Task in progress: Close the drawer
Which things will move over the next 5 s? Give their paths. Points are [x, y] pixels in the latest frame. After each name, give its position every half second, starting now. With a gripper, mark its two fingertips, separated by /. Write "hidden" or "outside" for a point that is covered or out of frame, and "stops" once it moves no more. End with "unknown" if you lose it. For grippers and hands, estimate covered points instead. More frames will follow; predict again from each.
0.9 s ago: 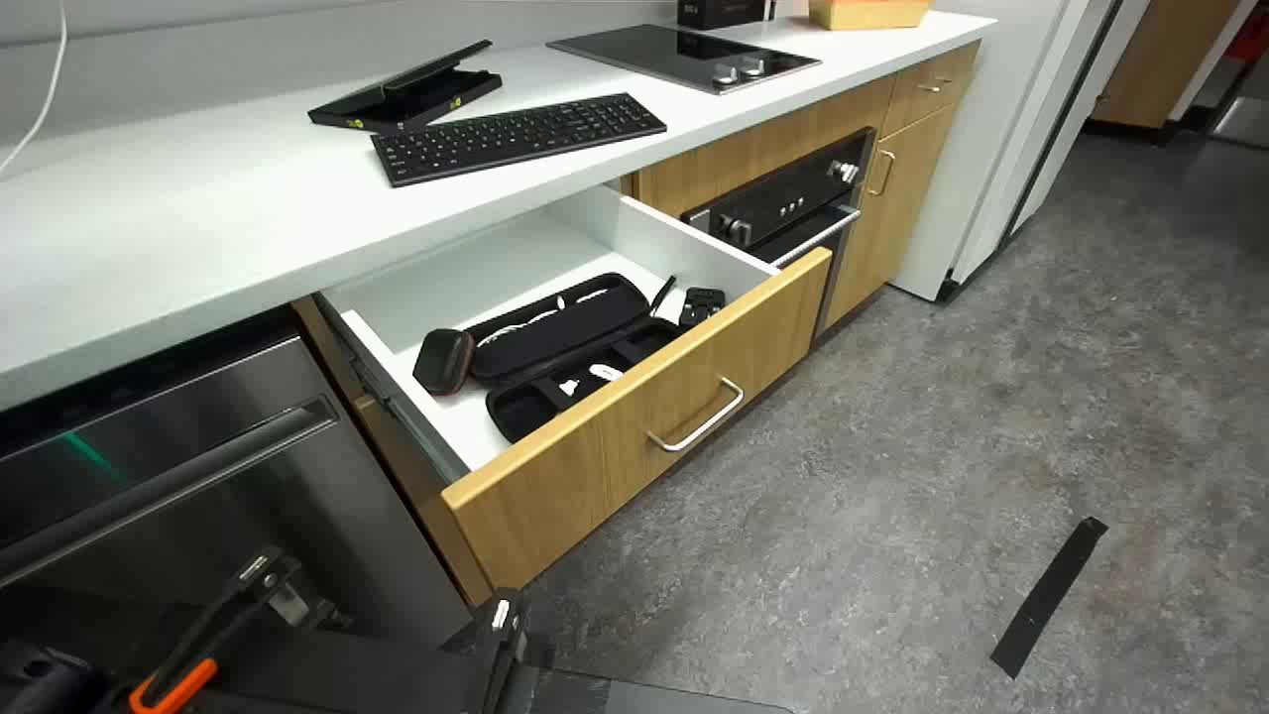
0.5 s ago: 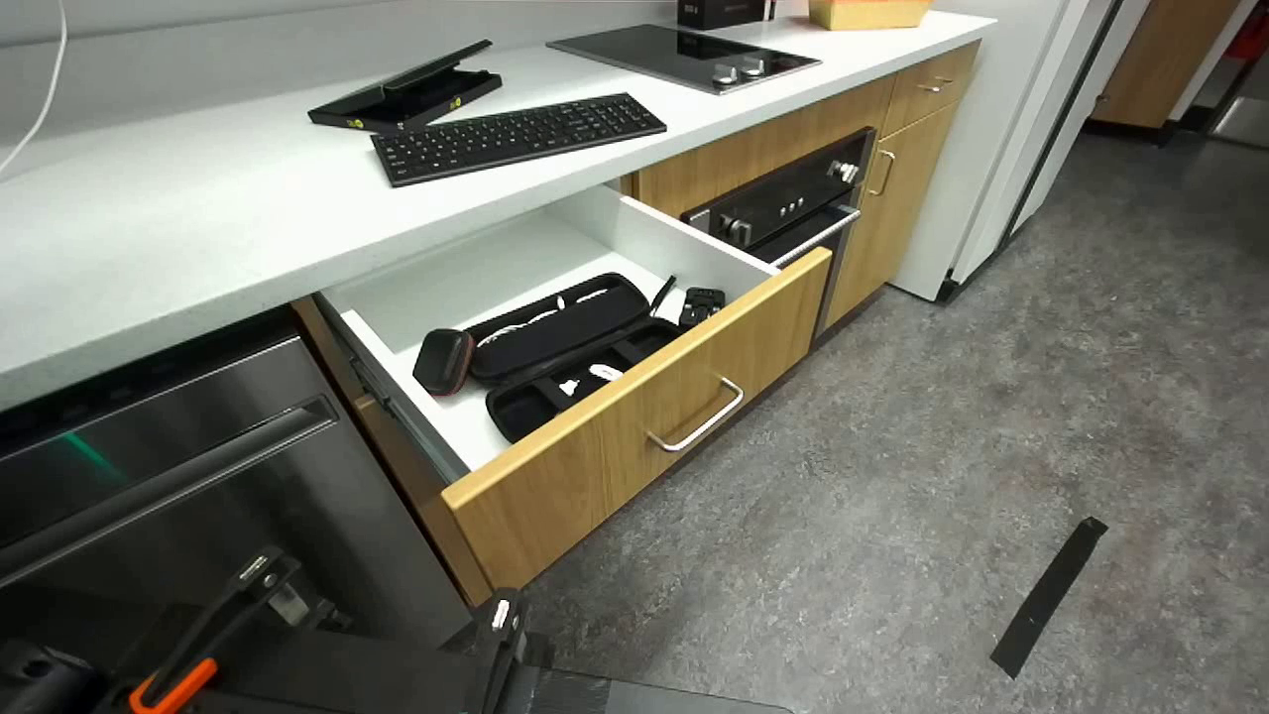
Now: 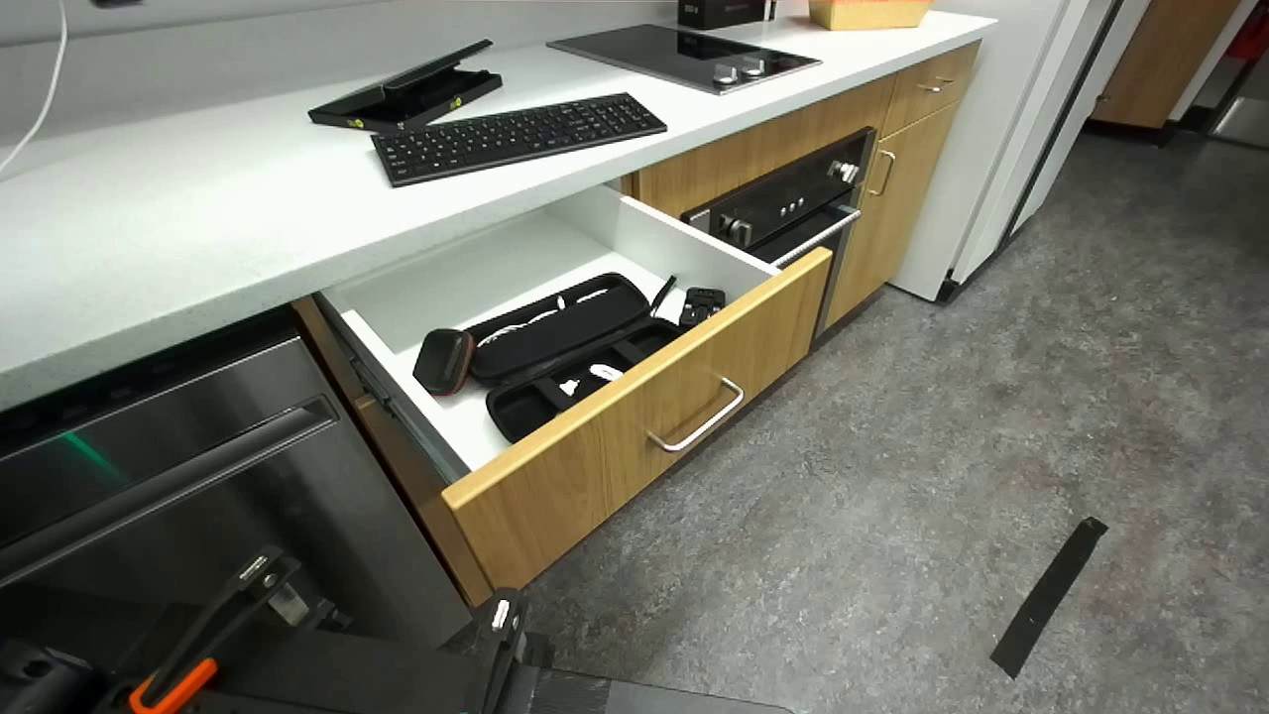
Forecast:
wooden drawer with metal handle: [575, 365] [575, 365] [575, 365] [575, 365] [575, 365] [575, 365] [561, 355] [522, 327] [509, 318] [503, 313] [494, 307]
black two-finger robot gripper: outside [399, 141]/[523, 182] [423, 165]/[549, 210] [586, 230]/[698, 283] [695, 307]/[782, 366] [785, 387]/[846, 449] [752, 377]/[786, 437] [689, 321]/[722, 373] [672, 314]/[706, 362] [667, 320]/[700, 366] [657, 321]/[691, 365]

